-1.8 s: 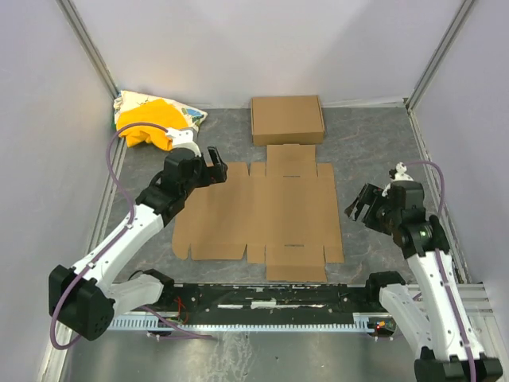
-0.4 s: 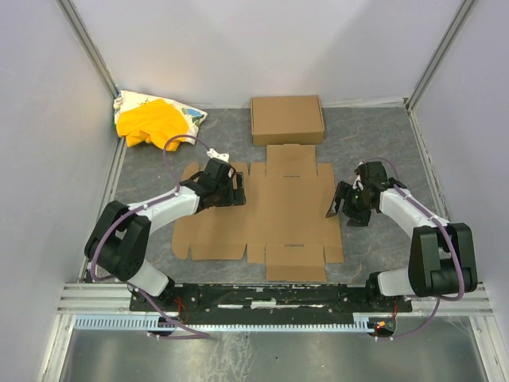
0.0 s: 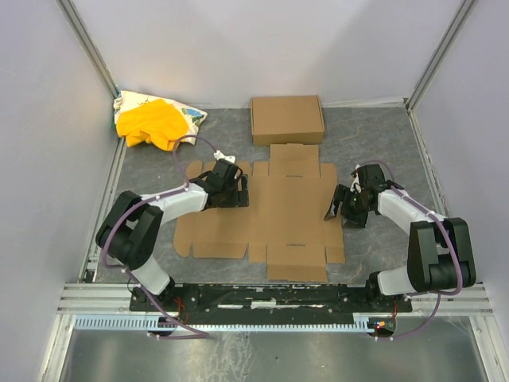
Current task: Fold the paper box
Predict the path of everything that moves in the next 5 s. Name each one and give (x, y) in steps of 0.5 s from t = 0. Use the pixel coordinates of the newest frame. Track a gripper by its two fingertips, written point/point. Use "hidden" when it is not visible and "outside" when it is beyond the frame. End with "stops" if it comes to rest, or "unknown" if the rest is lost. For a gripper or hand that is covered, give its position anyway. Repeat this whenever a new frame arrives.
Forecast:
unfolded brown cardboard box: (266, 212) (265, 210) (264, 209) (268, 210) (279, 211) (286, 211) (285, 212) (285, 212) (282, 210) stops
robot's left gripper: (225, 204)/(248, 203) (226, 201)/(248, 200) (230, 201)/(253, 201) (232, 203)/(253, 203) (246, 208)/(256, 209) (255, 228)/(266, 228) (239, 209)/(256, 207) (226, 225)/(244, 223) (225, 226)/(243, 224) (225, 228)/(240, 225) (223, 231)/(237, 227)
robot's right gripper: (325, 218)/(343, 226) (321, 222)/(339, 227) (313, 212)/(329, 217) (323, 219)/(333, 220) (339, 199)/(343, 199) (337, 180)/(350, 180) (342, 196)/(368, 200) (342, 198)/(365, 205) (340, 204)/(359, 209) (340, 198)/(340, 198) (326, 167)/(326, 167)

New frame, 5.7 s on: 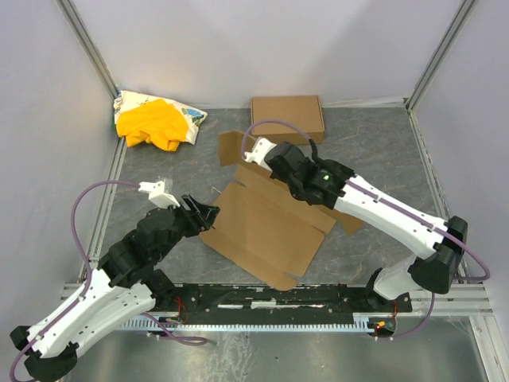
unfolded brown cardboard box: (277, 212) (273, 219) (269, 226) (272, 225) (274, 224) (273, 223) (279, 235) stops
robot's left gripper: (202, 211)/(218, 207) (191, 201)/(208, 195) (203, 178)/(227, 177) (201, 174)/(228, 182) (207, 158)/(231, 174) (216, 148)/(237, 170) (229, 152)/(243, 176) (234, 152)/(245, 174) (231, 149)/(243, 172) (237, 156)/(245, 175) (237, 161)/(243, 176)
robot's right gripper: (302, 165)/(302, 165) (293, 188)/(293, 188) (291, 189)/(291, 189) (289, 191)/(289, 191) (296, 176)/(296, 176) (291, 174)/(291, 174) (298, 189)/(298, 189) stops

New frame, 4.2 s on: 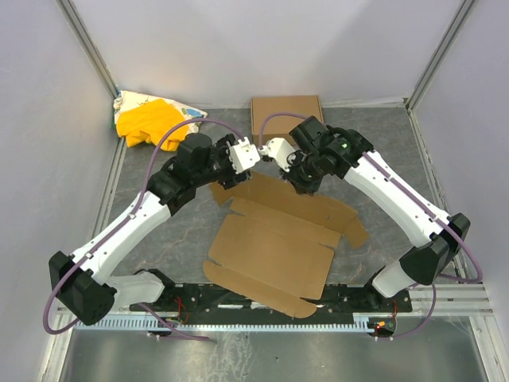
unfolded brown cardboard box: (282, 237) (281, 238) (281, 239) (280, 242) (278, 241) (277, 239) (274, 236) (269, 232) stops
robot's left gripper: (236, 149)/(246, 171) (237, 160)/(243, 178) (233, 153)/(242, 176) (234, 160)/(241, 180) (236, 170)/(238, 176) (240, 169)/(244, 173) (242, 166)/(242, 166) (231, 168)/(231, 168) (221, 173)/(221, 173) stops
robot's right gripper: (298, 192)/(298, 192) (296, 192)/(296, 192) (295, 193)/(295, 193) (296, 195)/(296, 195) (296, 194)/(296, 194) (294, 192)/(294, 192) (292, 189)/(292, 189) (286, 181)/(301, 170) (310, 184)/(328, 173) (320, 180)/(323, 178) (311, 181)/(311, 181)

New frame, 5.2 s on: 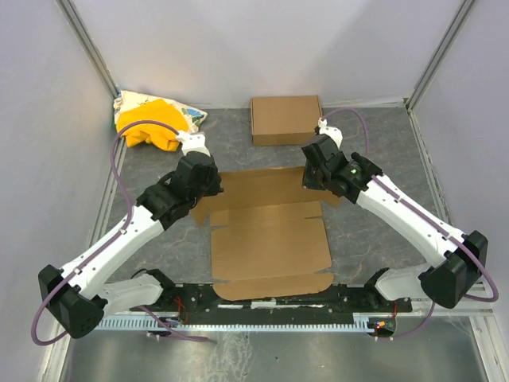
unfolded brown cardboard box: (269, 230) (269, 230) (268, 231) (275, 229) (279, 228) (279, 228) (276, 232) (266, 231) (262, 226) stops
robot's left gripper: (219, 178)/(219, 178) (219, 178)/(223, 177) (199, 185)/(220, 179) (190, 213)/(208, 207) (198, 223)/(219, 217) (192, 206)/(214, 201) (201, 199)/(205, 198) (198, 189)/(199, 189) (194, 187)/(195, 187) (194, 186)/(195, 187) (177, 186)/(203, 188)
robot's right gripper: (307, 179)/(307, 179) (305, 179)/(305, 179) (307, 179)/(307, 179) (318, 177)/(318, 177) (321, 178)/(321, 178) (321, 181)/(321, 181) (319, 183)/(321, 183) (318, 189)/(331, 188) (333, 184)/(352, 177) (332, 189)/(349, 185) (330, 187)/(330, 187)

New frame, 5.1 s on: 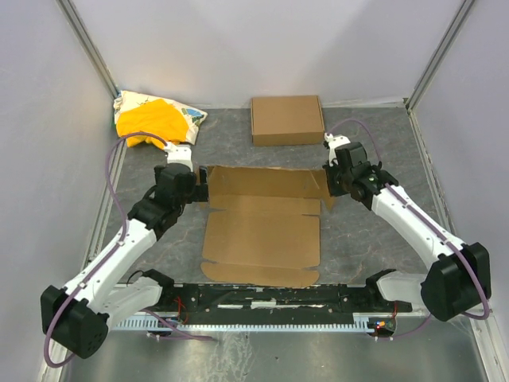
unfolded brown cardboard box: (263, 223) (262, 215) (254, 193) (250, 194) (250, 195) (249, 198) stops
robot's left gripper: (173, 185)/(202, 185) (196, 196)/(215, 194) (199, 198)/(223, 196) (204, 170)/(228, 170) (200, 171)/(222, 169) (205, 177)/(225, 175) (202, 179)/(222, 176) (205, 177)/(224, 174) (205, 178)/(223, 176) (213, 174)/(227, 172) (225, 189)/(240, 188)
robot's right gripper: (331, 185)/(331, 185) (331, 183)/(331, 183) (322, 193)/(322, 193) (322, 195)/(322, 195) stops

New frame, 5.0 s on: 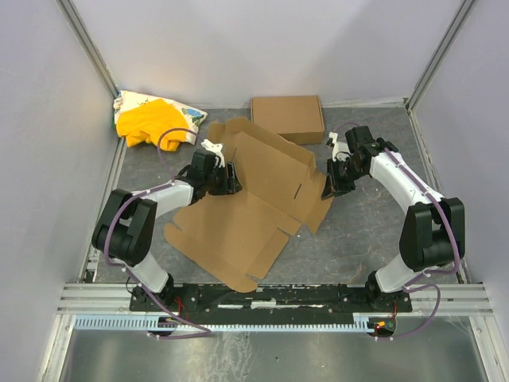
unfolded brown cardboard box: (251, 200) (251, 200) (261, 200) (260, 200) (259, 207) (257, 207) (256, 205) (259, 202) (287, 194) (285, 208) (287, 213)
robot's left gripper: (226, 188)/(241, 188) (227, 190)/(242, 190) (206, 153)/(227, 154) (194, 150)/(218, 156) (227, 132)/(249, 148) (239, 139)/(247, 164) (250, 143)/(254, 166) (254, 146)/(254, 147) (259, 141)/(259, 141) (268, 160)/(268, 160) (271, 163)/(271, 163)
robot's right gripper: (323, 198)/(323, 198) (324, 198)/(324, 198) (332, 190)/(332, 190) (331, 196)/(331, 196) (333, 200)/(333, 200) (331, 201)/(331, 201) (330, 201)/(330, 201) (329, 201)/(330, 201) (336, 196)/(342, 193) (338, 208)/(361, 208) (332, 215)/(349, 219)

